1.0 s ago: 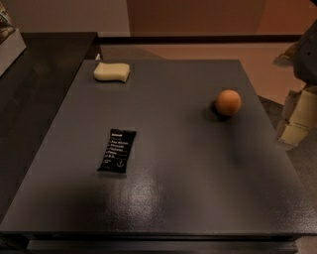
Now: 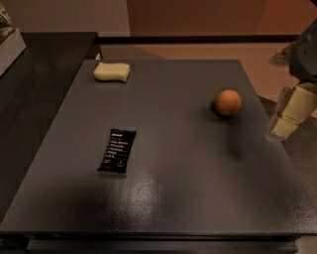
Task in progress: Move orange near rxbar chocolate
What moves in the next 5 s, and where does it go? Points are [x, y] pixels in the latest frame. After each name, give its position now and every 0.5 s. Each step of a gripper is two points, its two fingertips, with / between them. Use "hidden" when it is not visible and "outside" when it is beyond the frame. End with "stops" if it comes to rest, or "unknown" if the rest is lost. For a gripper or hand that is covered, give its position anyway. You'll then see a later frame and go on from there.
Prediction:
orange: [228, 103] [228, 103] [228, 103] [228, 103] [228, 103] [227, 103] [227, 104] [223, 102] [214, 97] [201, 99] [187, 101]
robot gripper: [272, 137]/[272, 61] [258, 127]/[263, 59] [246, 118]/[254, 59] [237, 117]/[247, 63] [229, 119]/[239, 68] [225, 117]/[232, 81] [221, 115]/[224, 94] [218, 113]/[221, 92] [209, 109]/[211, 88] [197, 112]/[197, 89] [184, 115]/[183, 90]

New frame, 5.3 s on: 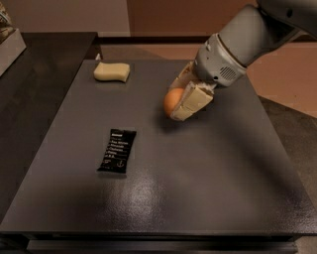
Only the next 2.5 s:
orange: [178, 103] [171, 113] [163, 123] [156, 130] [153, 133] [150, 135]
robot gripper: [176, 117]/[173, 91] [169, 127]/[165, 101] [161, 137]/[157, 111] [155, 145]/[150, 118] [152, 147]/[147, 121] [149, 150]/[144, 124]

